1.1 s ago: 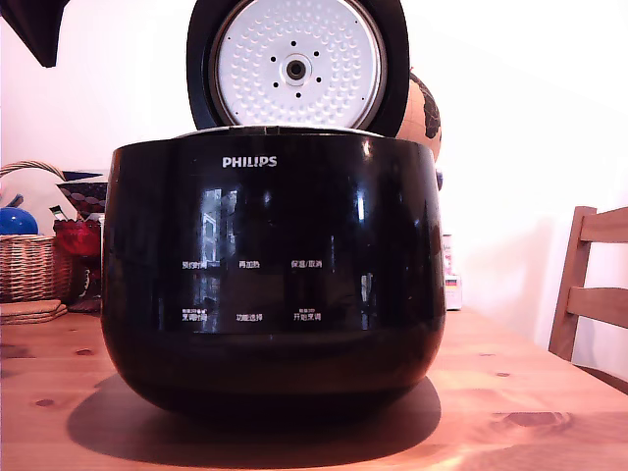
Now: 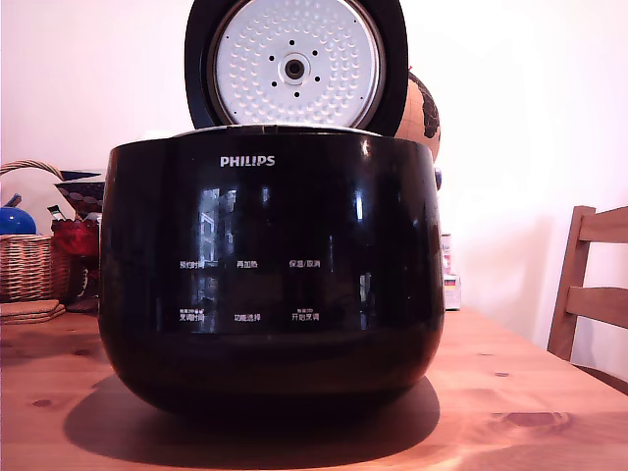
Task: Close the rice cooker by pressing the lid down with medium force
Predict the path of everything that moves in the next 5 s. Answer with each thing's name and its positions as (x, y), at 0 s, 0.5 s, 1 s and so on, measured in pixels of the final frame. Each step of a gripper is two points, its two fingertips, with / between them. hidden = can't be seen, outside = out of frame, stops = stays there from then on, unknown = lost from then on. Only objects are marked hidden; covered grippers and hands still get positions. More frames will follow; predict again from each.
black rice cooker lid: (296, 60) (296, 60) (295, 59) (293, 56) (285, 58) (280, 61) (276, 66) (278, 64) (279, 63) (278, 72) (277, 90)
black robot gripper: outside outside outside outside (209, 22)/(219, 18) (215, 24)/(224, 20) (224, 29)/(234, 25) (230, 17)/(239, 13) (227, 9)/(236, 5) (226, 38)/(235, 34) (222, 71)/(231, 67)

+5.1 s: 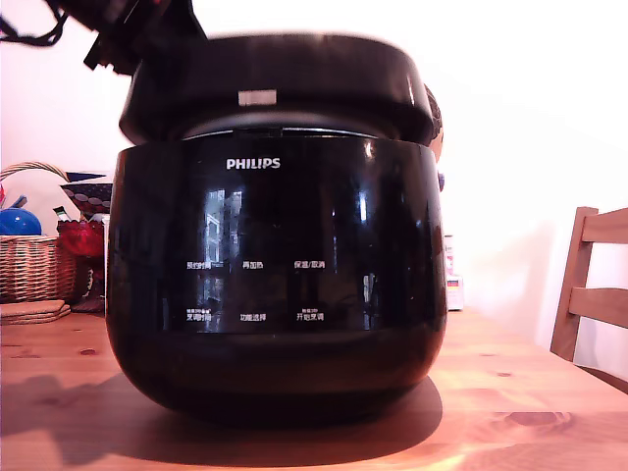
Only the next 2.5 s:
black rice cooker lid: (277, 94) (277, 102) (276, 102) (277, 105) stops
black robot gripper: (222, 78)/(231, 74) (220, 87)/(229, 83) (230, 82)/(237, 78) (235, 86)/(243, 82) stops

